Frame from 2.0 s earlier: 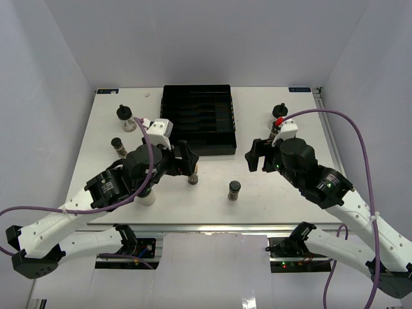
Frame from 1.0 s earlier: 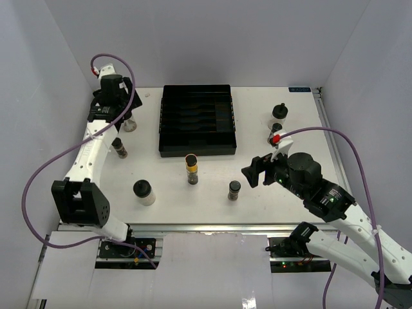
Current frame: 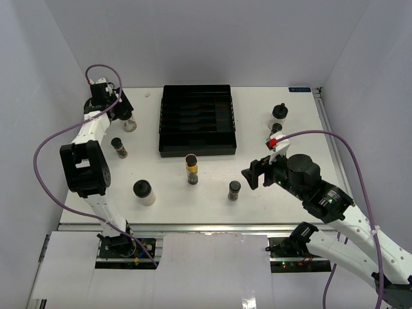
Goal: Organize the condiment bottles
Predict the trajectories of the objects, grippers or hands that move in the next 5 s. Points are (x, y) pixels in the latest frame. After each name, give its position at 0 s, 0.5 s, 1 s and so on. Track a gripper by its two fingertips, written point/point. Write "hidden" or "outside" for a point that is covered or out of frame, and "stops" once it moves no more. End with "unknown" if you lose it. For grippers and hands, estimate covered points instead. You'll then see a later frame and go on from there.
clear bottle with black spout cap and brown contents: (127, 118) (127, 118) (127, 118) (137, 119) (142, 124) (145, 121) (148, 119) (154, 116) (162, 100) (164, 98) (170, 90)
robot's left gripper: (115, 116)/(130, 109) (117, 114)/(133, 107) (119, 117)/(133, 111) (129, 116)/(143, 112) (132, 123)/(146, 120) (132, 124)/(146, 121) (140, 116)/(155, 114) (143, 113)/(159, 111) (152, 99)/(167, 97) (153, 96)/(168, 95) (160, 86)/(174, 86)

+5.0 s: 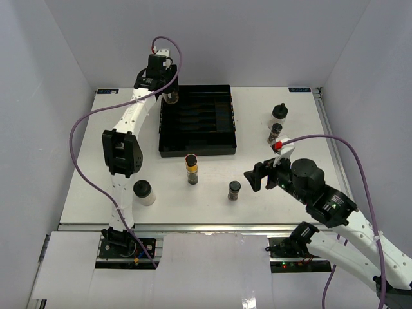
clear bottle with black spout cap and brown contents: (170, 91) (171, 80) (171, 79) (172, 81) (172, 83) (172, 86) stops
robot's left gripper: (160, 86)/(174, 86) (161, 76)/(175, 77) (163, 76)/(176, 77) (163, 76)/(176, 77) (163, 79)/(176, 80) (164, 86)/(177, 87) (164, 85)/(178, 87) (163, 84)/(180, 86) (149, 72)/(169, 72) (133, 141)/(154, 137) (127, 171)/(147, 163)
robot's right gripper: (244, 173)/(263, 162) (243, 176)/(262, 166) (244, 176)/(263, 166) (244, 175)/(263, 166) (244, 175)/(264, 166) (245, 174)/(264, 165) (244, 175)/(264, 165) (245, 175)/(264, 165) (244, 175)/(264, 165) (242, 178)/(260, 168) (240, 180)/(258, 170)

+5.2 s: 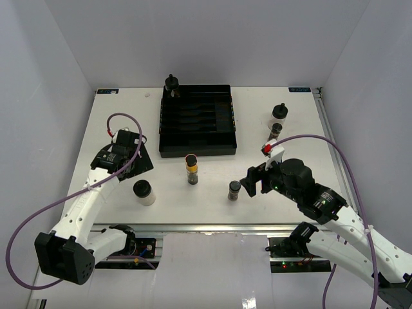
white-filled bottle with black cap: (144, 192) (144, 192) (144, 192) (144, 190) (148, 166) (162, 122) (181, 90) (191, 79) (195, 83) stops
robot's left gripper: (128, 175)/(148, 168) (131, 187)/(150, 178) (132, 196)/(151, 187) (135, 195)/(151, 188) (136, 168)/(152, 162) (150, 121)/(167, 119) (174, 92)/(189, 91) (182, 80)/(196, 81) (185, 84)/(199, 86) (186, 83)/(199, 86) (187, 80)/(201, 85)
robot's right gripper: (240, 180)/(258, 169) (241, 180)/(259, 169) (246, 180)/(263, 169) (248, 181)/(266, 170) (248, 181)/(266, 170) (245, 178)/(263, 168) (248, 172)/(267, 164) (247, 168)/(266, 161) (244, 166)/(264, 160) stops

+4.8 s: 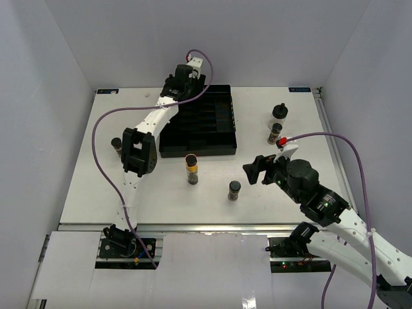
white-filled bottle with black cap: (196, 86) hidden (160, 94) (146, 98) (149, 108) stops
robot's left gripper: (187, 87)/(200, 91) (172, 66)/(189, 70) (140, 96)/(157, 97) (137, 100)/(152, 99) (141, 107)/(154, 105) (141, 108)/(154, 106) (140, 112)/(157, 110) (140, 109)/(157, 106) (142, 101)/(157, 99) stops

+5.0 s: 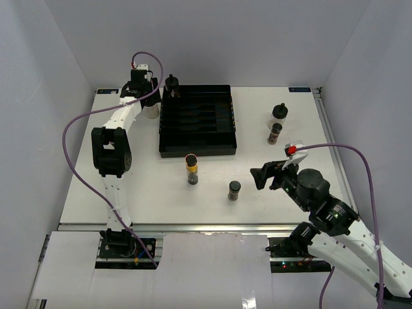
white-filled bottle with black cap: (151, 107) (151, 106) (151, 106) (152, 106) (152, 105) (153, 102) (161, 91) (176, 82) (186, 85) (192, 86) (194, 87)
robot's left gripper: (142, 100)/(157, 98) (142, 100)/(157, 98) (143, 99)/(157, 98) (144, 98)/(156, 97) (146, 98)/(158, 98) (145, 95)/(159, 95) (153, 81)/(167, 82) (167, 70)/(181, 72) (179, 76)/(192, 78) (184, 75)/(197, 78) (186, 82)/(199, 85)

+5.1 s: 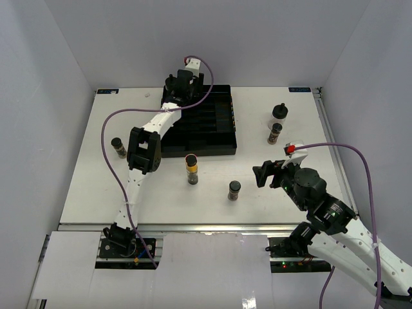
robot's left gripper: (187, 82)/(199, 85) (187, 81)/(200, 83) (189, 80)/(202, 83) (189, 80)/(202, 82) (190, 80)/(202, 82) (188, 78)/(204, 81) (182, 58)/(205, 61) (170, 117)/(191, 120) (182, 162)/(200, 166) (176, 144)/(196, 148) (172, 146)/(193, 150)
robot's right gripper: (254, 167)/(275, 161) (253, 167)/(275, 161) (253, 167)/(275, 161) (254, 167)/(275, 161) (255, 166)/(276, 161) (255, 166)/(276, 161) (250, 154)/(272, 149) (250, 111)/(275, 111) (272, 113)/(293, 116) (273, 105)/(293, 106) (270, 111)/(290, 112)

